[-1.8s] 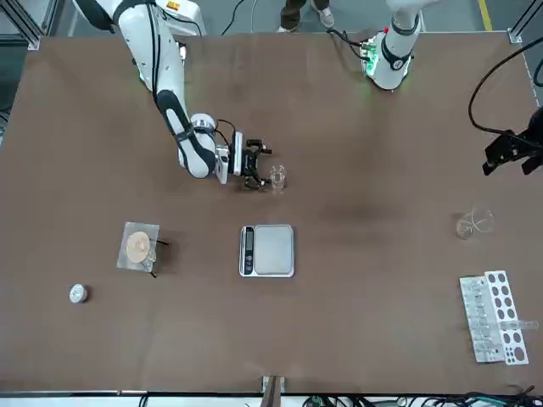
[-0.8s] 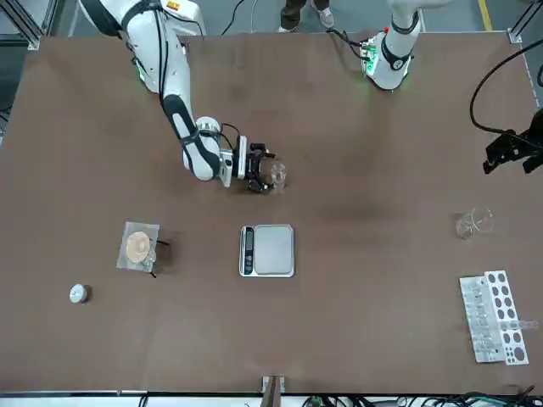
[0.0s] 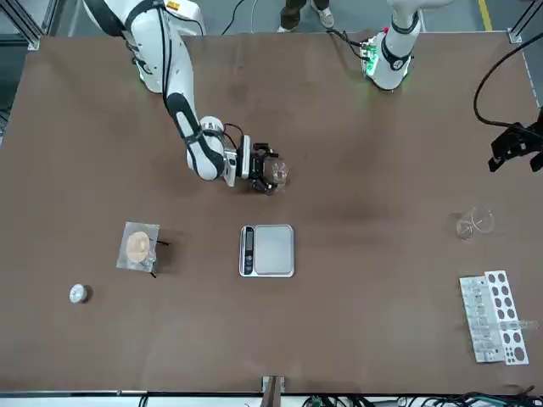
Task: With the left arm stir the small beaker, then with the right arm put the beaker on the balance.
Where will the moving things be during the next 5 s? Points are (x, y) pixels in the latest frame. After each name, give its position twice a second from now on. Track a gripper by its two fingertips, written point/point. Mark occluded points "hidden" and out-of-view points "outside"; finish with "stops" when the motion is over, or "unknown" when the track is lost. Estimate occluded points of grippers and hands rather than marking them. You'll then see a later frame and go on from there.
small glass beaker: (279, 175) (280, 174) (280, 174) (280, 174) (278, 179) (274, 189) (268, 204) (263, 223) (263, 235) (264, 243) (263, 247)
left gripper: (279, 155)/(277, 186) (282, 160)/(280, 185) (285, 165)/(283, 184) (286, 166)/(283, 185) (283, 171)/(281, 191) (279, 179)/(277, 202) (274, 193)/(272, 217) (268, 212)/(265, 237) (268, 222)/(264, 247) (270, 229)/(266, 254) (270, 236)/(265, 260)

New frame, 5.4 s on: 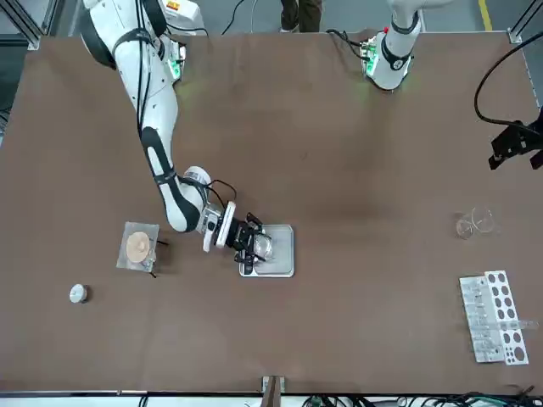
left gripper: (271, 237)/(265, 260) (270, 233)/(261, 265) (268, 231)/(259, 264) (266, 228)/(256, 261) (263, 224)/(251, 257) (257, 218)/(244, 253) (251, 214)/(236, 249) (237, 209)/(215, 241) (203, 205)/(177, 227) (146, 192)/(116, 197) (102, 180)/(68, 182)

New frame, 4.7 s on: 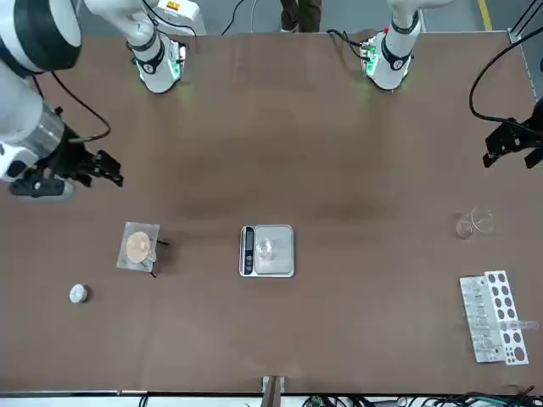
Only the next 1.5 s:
left gripper: (120, 185)/(89, 186) (89, 177)/(54, 179) (73, 172)/(35, 175) (63, 169)/(23, 172)

